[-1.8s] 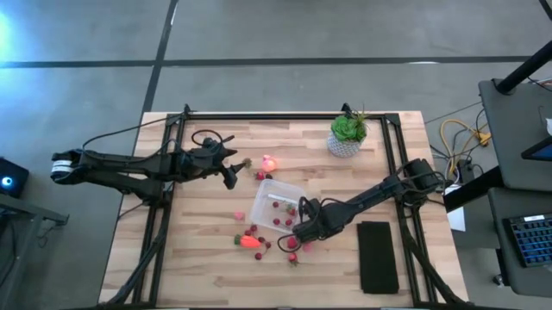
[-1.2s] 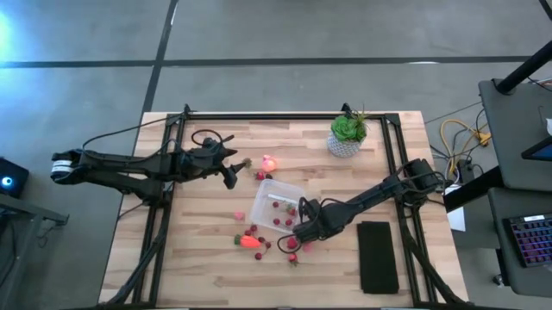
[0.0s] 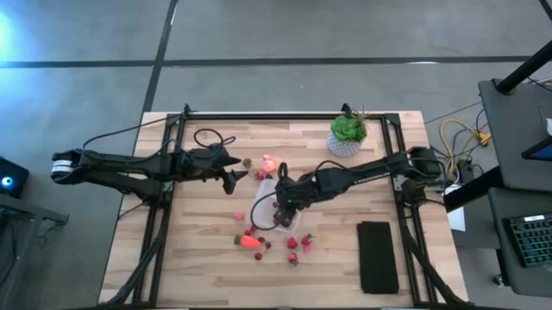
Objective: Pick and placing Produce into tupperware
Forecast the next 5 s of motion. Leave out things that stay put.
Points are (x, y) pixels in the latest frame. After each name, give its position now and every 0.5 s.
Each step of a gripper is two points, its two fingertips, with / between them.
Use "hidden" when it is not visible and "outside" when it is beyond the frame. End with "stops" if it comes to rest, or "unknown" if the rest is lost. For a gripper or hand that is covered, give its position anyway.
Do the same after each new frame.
red toy strawberry: (306, 240) hidden hidden hidden hidden hidden hidden hidden hidden hidden (292, 213)
robot's right gripper: (280, 209)/(286, 202) (304, 232)/(306, 216) (311, 246)/(313, 231) (308, 246)/(310, 234) (306, 244)/(308, 232) (305, 245)/(307, 233) (304, 245)/(305, 233) (304, 240)/(307, 230) (303, 236)/(305, 229) (302, 234)/(304, 227) (287, 212)/(290, 204)

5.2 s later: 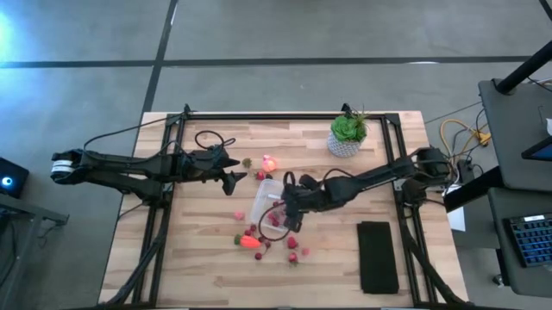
pink toy raspberry: (305, 251) (305, 251) (305, 251) hidden hidden hidden (308, 234) hidden hidden (292, 214) (292, 214)
robot's right gripper: (285, 211)/(289, 201) (308, 250)/(310, 235) (308, 261)/(313, 247) (303, 257)/(308, 244) (303, 256)/(306, 247) (305, 255)/(307, 250) (293, 224)/(295, 218) (284, 219)/(289, 208) (297, 252)/(305, 240) (283, 254)/(294, 245) (287, 249)/(299, 241)

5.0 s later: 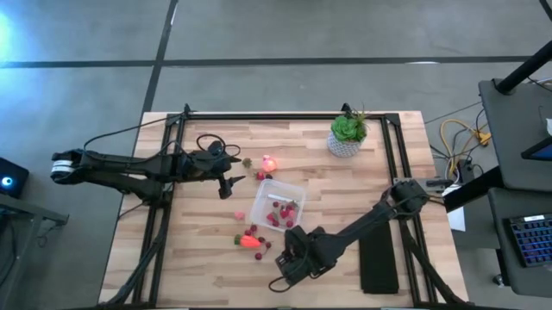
red toy strawberry: hidden (291, 241) (291, 241) (291, 241) (291, 240) hidden (278, 206) (284, 207) stops
robot's left gripper: (241, 161)/(245, 175) (241, 160)/(245, 175) (243, 159)/(246, 174) (246, 153)/(251, 167) (249, 149)/(254, 161) (249, 153)/(254, 166) (238, 171)/(242, 184) stops
robot's right gripper: (287, 249)/(299, 241) (287, 242)/(298, 235) (287, 244)/(298, 237) (289, 242)/(298, 237) (290, 242)/(298, 237) (289, 243)/(297, 238) (280, 212)/(289, 207) (284, 243)/(296, 232) (288, 263)/(303, 261) (287, 256)/(301, 258) (287, 257)/(302, 259)

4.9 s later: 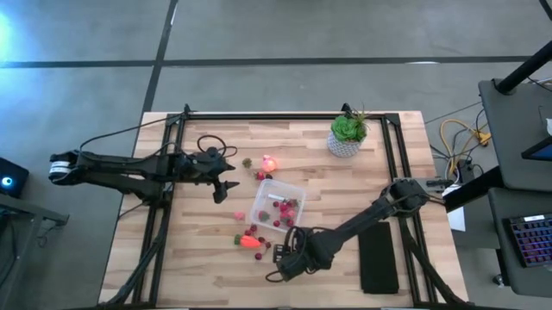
robot's left gripper: (235, 169)/(239, 182) (236, 169)/(239, 182) (236, 168)/(240, 181) (236, 168)/(240, 181) (236, 168)/(240, 181) (237, 168)/(241, 181) (237, 168)/(241, 181) (243, 167)/(247, 180) (245, 170)/(248, 183) (241, 179)/(242, 193) (241, 177)/(245, 189)
robot's right gripper: (287, 258)/(302, 260) (289, 257)/(304, 258) (291, 260)/(305, 260) (293, 259)/(302, 258) (283, 245)/(291, 245) (277, 208)/(288, 204) (279, 220)/(290, 210) (292, 250)/(301, 238) (295, 240)/(308, 234) (302, 231)/(316, 229) (300, 212)/(312, 206)

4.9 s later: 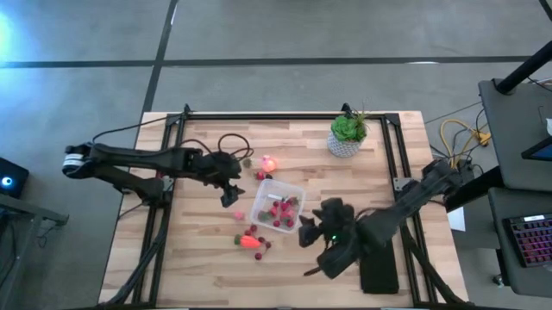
robot's left gripper: (241, 177)/(245, 190) (245, 173)/(249, 186) (240, 171)/(244, 184) (244, 171)/(248, 183) (248, 173)/(252, 185) (251, 170)/(255, 183) (253, 165)/(258, 177) (259, 153)/(265, 160) (270, 150)/(272, 158) (261, 133)/(262, 146) (258, 131)/(259, 145)
robot's right gripper: (300, 216)/(313, 211) (278, 190)/(285, 180) (302, 160)/(308, 151) (339, 153)/(345, 147) (350, 159)/(357, 154) (348, 170)/(351, 160) (356, 177)/(355, 167) (352, 180)/(352, 170) stops

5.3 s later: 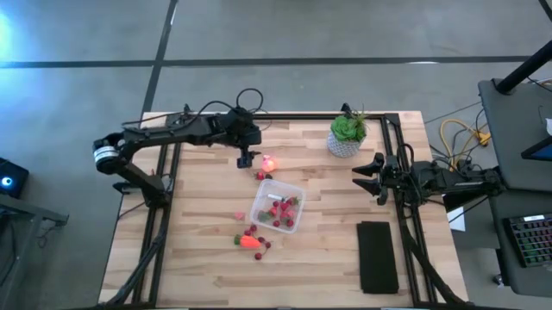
pink-orange toy fruit: (269, 164) (269, 164) (269, 164) (269, 164) (269, 164) (269, 164) (270, 164) (270, 166) (271, 176) (272, 188) (274, 204)
robot's left gripper: (260, 138)/(261, 152) (266, 148)/(266, 161) (268, 151)/(269, 166) (269, 153)/(269, 168) (269, 158)/(269, 172) (269, 160)/(269, 174) (271, 159)/(271, 172) (271, 159)/(271, 169) (273, 155)/(274, 166) (273, 188)/(274, 199) (273, 188)/(276, 204)

